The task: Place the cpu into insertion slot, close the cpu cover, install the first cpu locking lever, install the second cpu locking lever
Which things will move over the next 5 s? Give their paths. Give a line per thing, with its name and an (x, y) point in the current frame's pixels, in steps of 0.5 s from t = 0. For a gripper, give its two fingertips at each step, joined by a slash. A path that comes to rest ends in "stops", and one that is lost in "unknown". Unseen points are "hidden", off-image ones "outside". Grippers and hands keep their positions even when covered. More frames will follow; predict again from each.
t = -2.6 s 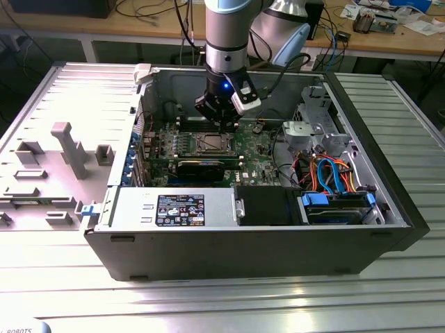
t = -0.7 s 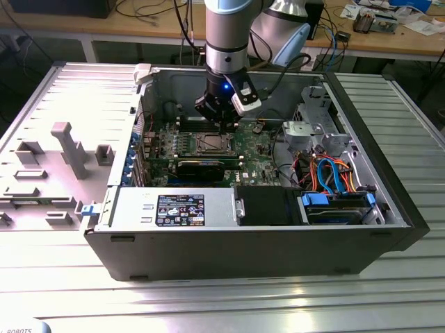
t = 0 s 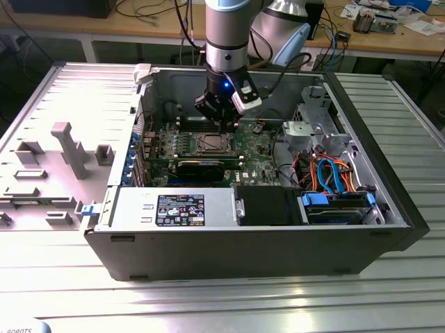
gripper: (223, 132)/(222, 132) (223, 133)/(222, 133) (223, 134)/(222, 134) (223, 135)/(223, 135) (223, 135)/(223, 135) (223, 135)/(223, 135) (223, 136)/(223, 136) (223, 135)/(223, 135) (222, 135)/(222, 135) (222, 141)/(221, 141) (219, 144)/(218, 144)

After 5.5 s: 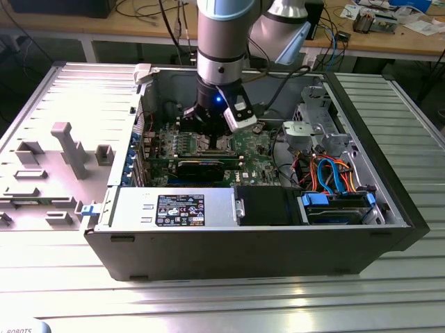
gripper: (213, 146)/(212, 146) (209, 148)/(209, 148) (203, 149)/(203, 149) (201, 151)/(201, 151) (199, 152)/(199, 152) (199, 154)/(199, 154) (198, 153)/(198, 153) stops

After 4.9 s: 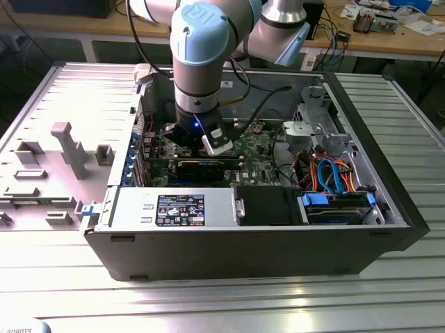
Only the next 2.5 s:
gripper: (195, 154)/(195, 154) (194, 154)/(194, 154) (194, 152)/(194, 152) (194, 147)/(193, 147) stops

